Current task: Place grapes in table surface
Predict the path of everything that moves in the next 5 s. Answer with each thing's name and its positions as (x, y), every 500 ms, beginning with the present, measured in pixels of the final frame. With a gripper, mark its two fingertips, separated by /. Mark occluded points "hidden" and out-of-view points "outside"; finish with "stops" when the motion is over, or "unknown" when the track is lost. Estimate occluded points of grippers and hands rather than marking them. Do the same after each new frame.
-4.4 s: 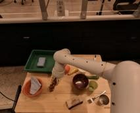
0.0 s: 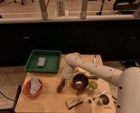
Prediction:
bunch of red grapes: (61, 86) (61, 86) (62, 86) (62, 86) (63, 87) (64, 87) stops
robot's right gripper: (65, 88)/(61, 85) (65, 88)/(61, 85) (65, 87)/(62, 85) (68, 89)/(60, 84) (71, 90)/(58, 82) stops

